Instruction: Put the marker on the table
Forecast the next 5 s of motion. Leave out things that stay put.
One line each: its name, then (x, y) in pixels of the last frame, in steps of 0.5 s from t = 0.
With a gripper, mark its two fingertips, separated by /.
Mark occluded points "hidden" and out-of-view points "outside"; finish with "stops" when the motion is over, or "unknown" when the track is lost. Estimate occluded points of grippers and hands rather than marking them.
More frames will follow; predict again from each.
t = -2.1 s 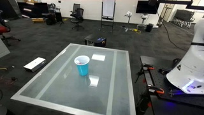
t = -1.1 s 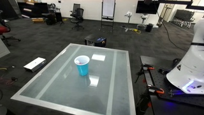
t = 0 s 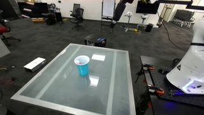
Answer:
gripper: (112, 22)/(111, 27) (106, 35)/(105, 41) (104, 39)/(104, 45) (102, 39)/(101, 46) (98, 44)/(97, 51) (97, 48)/(96, 54) (93, 52)/(92, 56) (89, 54)/(88, 59) (87, 57)/(85, 61) (83, 58)/(82, 62) (83, 59)/(81, 62)

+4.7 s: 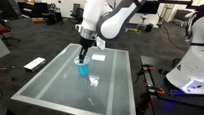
red and white marker: (81, 67) (81, 67) (80, 67) (80, 67) (79, 65) (78, 59) (79, 46) (85, 36) (97, 41) (97, 42) (98, 43)
gripper: (83, 58)/(81, 62) (82, 59)/(81, 63) (81, 61)/(79, 64) (80, 62)/(79, 64) (77, 61)/(77, 63) (77, 54)/(76, 56) (77, 42)/(76, 43) (83, 30)/(82, 31) (95, 36)/(94, 38) stops

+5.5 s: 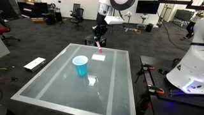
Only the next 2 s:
red and white marker: (98, 45) (98, 50) (97, 55) (96, 59) (95, 60)
gripper: (98, 40)/(96, 41) (98, 46)/(96, 47) (97, 51)/(95, 52) (98, 54)/(94, 54) (98, 52)/(90, 52)

